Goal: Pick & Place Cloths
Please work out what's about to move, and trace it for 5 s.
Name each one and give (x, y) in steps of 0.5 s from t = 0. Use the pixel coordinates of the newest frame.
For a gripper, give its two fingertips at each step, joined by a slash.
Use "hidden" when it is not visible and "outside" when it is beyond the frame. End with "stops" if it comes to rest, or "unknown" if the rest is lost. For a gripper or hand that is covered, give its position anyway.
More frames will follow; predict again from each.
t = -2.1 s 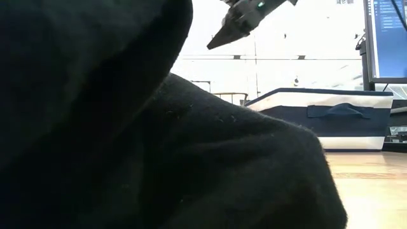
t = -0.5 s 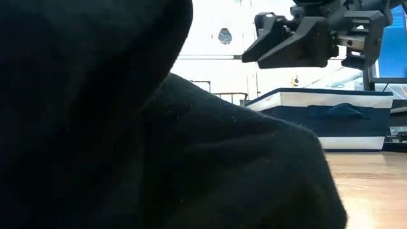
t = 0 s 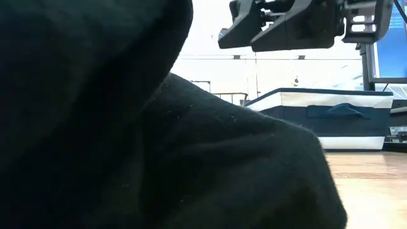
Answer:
black garment: (143, 124) (143, 124) (144, 125) (145, 124) (140, 119) (195, 52) (227, 16) (234, 10) (240, 5) (240, 5) (226, 8)
right gripper: (252, 47)/(219, 45) (213, 45)/(178, 51) (191, 107)/(173, 92) (183, 104)/(176, 97) (191, 59)/(187, 55) outside outside outside outside outside outside

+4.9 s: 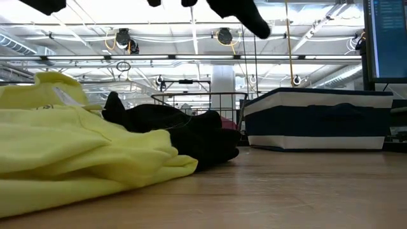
black garment: (233, 6) (200, 18) (178, 22) (179, 34) (175, 29) (178, 19) (184, 13) (188, 19) (197, 36) (205, 63) (211, 87)
left gripper: outside outside outside (188, 1)/(178, 8) outside outside outside outside (205, 26)/(199, 30) (210, 58)/(210, 58) (214, 85)/(219, 82)
right gripper: outside outside outside outside outside (280, 39)/(260, 42) (287, 64)/(276, 64) (291, 94)/(287, 90) (291, 95)/(288, 91) (295, 96)/(292, 92) (298, 97)/(295, 93)

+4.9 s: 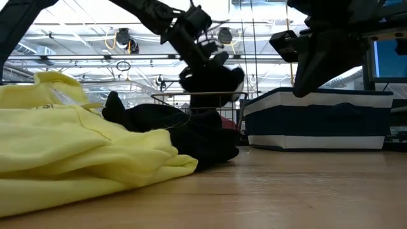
black garment: (212, 85) (209, 94) (207, 104) (207, 107) (209, 109) (211, 110) stops
left gripper: (215, 83)/(219, 80) (211, 94)/(219, 91) (206, 106)/(219, 102) (201, 99)/(215, 97) (195, 72)/(201, 77) (188, 45)/(186, 56) (181, 12)/(176, 29) (167, 0)/(170, 7) (141, 3)/(145, 25) (129, 16)/(135, 38) (122, 23)/(129, 45)
right gripper: (298, 97)/(295, 93) (298, 96)/(295, 92) (298, 95)/(294, 91) (293, 89)/(290, 85) (283, 76)/(280, 72) (273, 62)/(269, 58) (259, 43)/(256, 38) (246, 34)/(243, 29) (228, 39)/(224, 35) (222, 72)/(206, 66) (218, 108)/(197, 99)

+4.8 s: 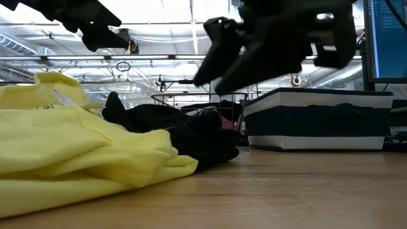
black socks: (174, 135) (180, 140) (184, 143) (188, 143) (204, 97) (217, 38) (218, 17) (228, 15) (229, 14) (225, 20) (213, 33)
left gripper: (121, 24)/(129, 45) (122, 23)/(130, 44) (123, 22)/(130, 44) (123, 22)/(130, 44) (131, 26)/(140, 49) (158, 17)/(167, 40) (191, 0)/(196, 13) (211, 0)/(212, 4) (217, 0)/(216, 1) (219, 2)/(217, 4) (212, 14)/(209, 17)
right gripper: (218, 92)/(196, 84) (217, 132)/(197, 122) (215, 155)/(200, 146) (211, 151)/(205, 148) (218, 80)/(214, 77) (221, 27)/(218, 24) outside outside outside outside (234, 5)/(219, 3)

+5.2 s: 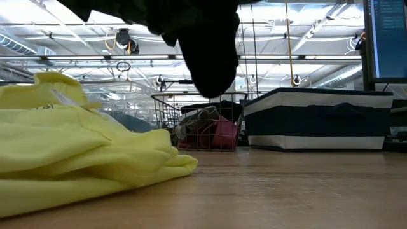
black socks: (206, 39) (182, 35) (160, 36) (145, 62) (132, 84) (124, 101) (125, 107) (128, 109) (139, 115) stops
left gripper: (207, 22)/(204, 25) (185, 19)/(183, 22) (164, 20)/(162, 23) (146, 52)/(148, 52) (133, 75)/(136, 74) (124, 93)/(130, 91) (118, 104)/(137, 99) (118, 100)/(138, 94) (122, 76)/(134, 69) (124, 52)/(127, 35) (113, 44)/(106, 15)
right gripper: (234, 5)/(219, 3) (284, 34)/(263, 37) (321, 55)/(297, 60) (328, 54)/(301, 59) (330, 54)/(303, 59) (329, 54)/(303, 59) (329, 54)/(303, 59) (329, 53)/(302, 58) (326, 51)/(300, 56) stops

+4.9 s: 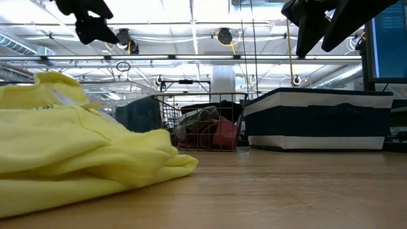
yellow shirt: (75, 150) (75, 150) (75, 150) (80, 151) (85, 151) (90, 151) (123, 110) (155, 68) (188, 27) (182, 10) (184, 6)
left gripper: (118, 43)/(113, 17) (95, 48)/(80, 8) outside outside outside outside outside outside outside outside outside
right gripper: (326, 51)/(300, 56) (324, 50)/(299, 55) (316, 42)/(291, 50) (314, 39)/(288, 47) (311, 36)/(286, 45) (308, 34)/(284, 43) (308, 34)/(284, 43) (308, 34)/(284, 43) (308, 34)/(284, 43) (317, 44)/(292, 51) outside

